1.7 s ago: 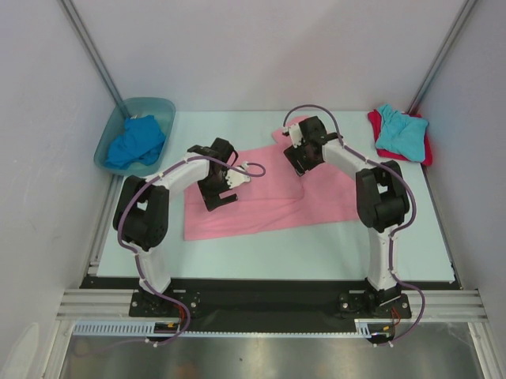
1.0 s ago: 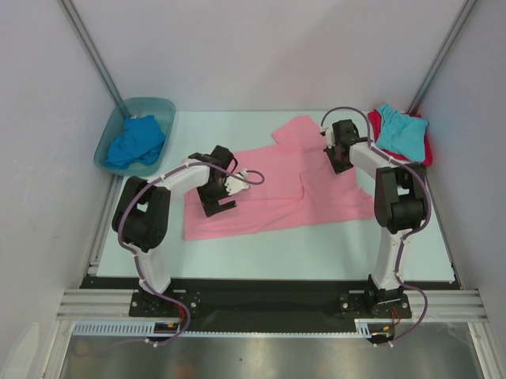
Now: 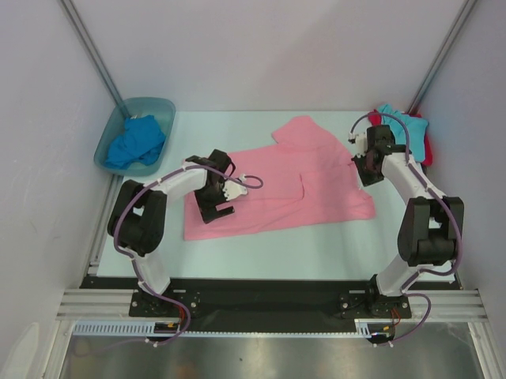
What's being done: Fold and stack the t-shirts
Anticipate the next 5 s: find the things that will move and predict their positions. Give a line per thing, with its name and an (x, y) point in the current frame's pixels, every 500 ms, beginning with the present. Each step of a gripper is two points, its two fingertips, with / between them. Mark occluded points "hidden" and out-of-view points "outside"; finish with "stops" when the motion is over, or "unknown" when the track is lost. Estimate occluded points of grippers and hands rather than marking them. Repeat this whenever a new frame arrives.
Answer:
robot's left gripper: (201, 200)/(208, 222) (201, 203)/(208, 224) (202, 202)/(209, 223) (201, 204)/(207, 226) (200, 204)/(206, 226) (200, 204)/(205, 226) (200, 204)/(205, 227) (200, 205)/(203, 227) (192, 203)/(198, 225) (173, 182)/(187, 202) (182, 162)/(182, 162)
robot's right gripper: (366, 184)/(366, 184) (366, 204)/(366, 204) (363, 213)/(363, 213) (364, 213)/(364, 213) stops

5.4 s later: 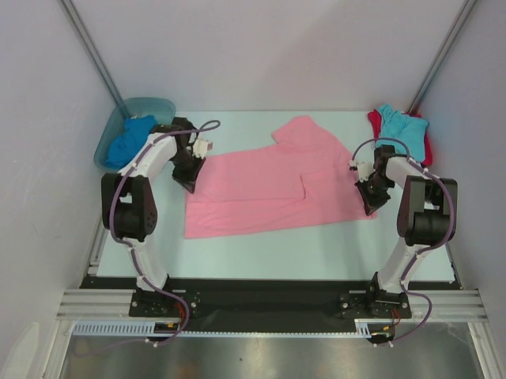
robot's left gripper: (193, 192)/(193, 192) (196, 215)/(196, 215) (195, 227)/(195, 227) (194, 234)/(194, 234) (192, 239)/(192, 239) (187, 244)/(187, 244) stops

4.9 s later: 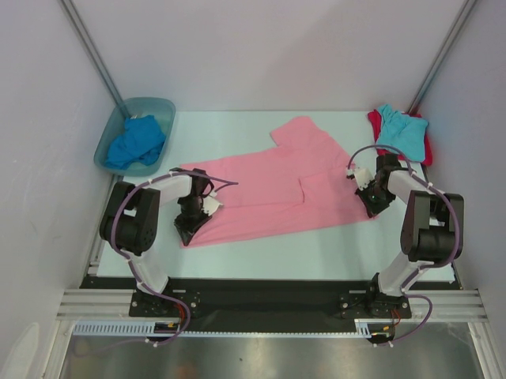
pink t-shirt: (279, 191) (279, 193) (278, 194) (277, 196) (270, 199) (266, 201) stops
robot's left gripper: (186, 246)/(186, 246) (186, 246)/(186, 246) (186, 247)/(186, 247) (183, 248)/(183, 248) (167, 250)/(168, 251) (154, 188)/(170, 209) (154, 162)/(171, 181) (164, 134)/(186, 147) (164, 149)/(186, 162) (157, 141)/(179, 156) (160, 146)/(180, 161)
robot's right gripper: (370, 220)/(370, 220) (374, 223)/(374, 223) (378, 229)/(378, 229) (391, 247)/(391, 247) (375, 218)/(375, 218) (365, 200)/(368, 198) (351, 148)/(357, 145) (339, 134)/(344, 133) (317, 128)/(322, 127) (317, 125)/(324, 124) (318, 135)/(325, 134)

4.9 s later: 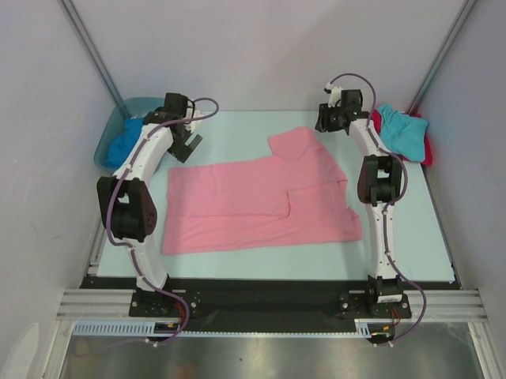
robot's left gripper: (157, 143)/(179, 159) (176, 162)/(191, 173) (170, 161)/(185, 170) (171, 168)/(185, 174) (170, 168)/(184, 173) (171, 169)/(180, 172) (172, 170)/(178, 172) (173, 170)/(173, 170) (174, 170)/(174, 170) (177, 164)/(177, 164) (178, 164)/(178, 164)
robot's right gripper: (316, 129)/(323, 127) (321, 136)/(330, 134) (323, 135)/(332, 132) (322, 132)/(331, 129) (322, 134)/(331, 131) (322, 134)/(331, 131) (321, 136)/(330, 132) (321, 136)/(330, 132) (316, 143)/(329, 138) (318, 144)/(322, 142) (321, 144)/(325, 142)

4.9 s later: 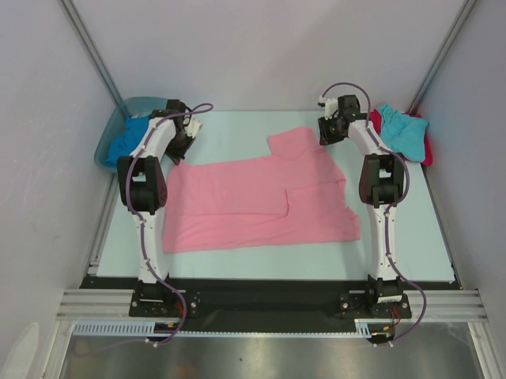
robot's right gripper: (320, 144)/(325, 142) (315, 149)/(321, 147) (317, 150)/(317, 150) (320, 139)/(320, 139) (318, 139)/(325, 136) (317, 144)/(324, 141) (316, 147)/(321, 145) (315, 147)/(319, 146) (317, 149)/(317, 149) (320, 144)/(320, 144) (335, 144)/(335, 144)

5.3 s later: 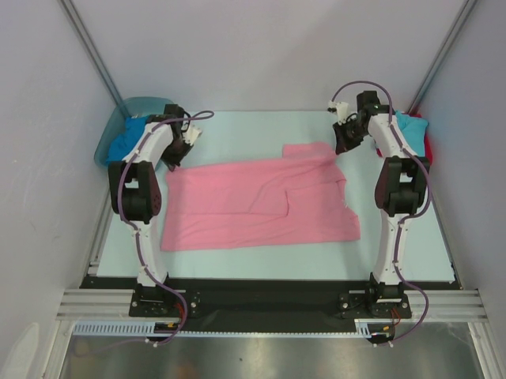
robot's left gripper: (173, 170)/(173, 170) (171, 172)/(171, 172) (170, 182)/(170, 182) (165, 182)/(172, 189) (166, 192)/(170, 199) (164, 191)/(167, 200) (167, 194)/(170, 203) (170, 194)/(172, 201) (173, 199)/(175, 205) (173, 200)/(173, 201) (173, 183)/(173, 183)
robot's right gripper: (337, 152)/(337, 152) (344, 166)/(344, 166) (343, 175)/(348, 170) (341, 176)/(350, 168) (339, 168)/(348, 160) (337, 161)/(348, 153) (335, 159)/(346, 150) stops

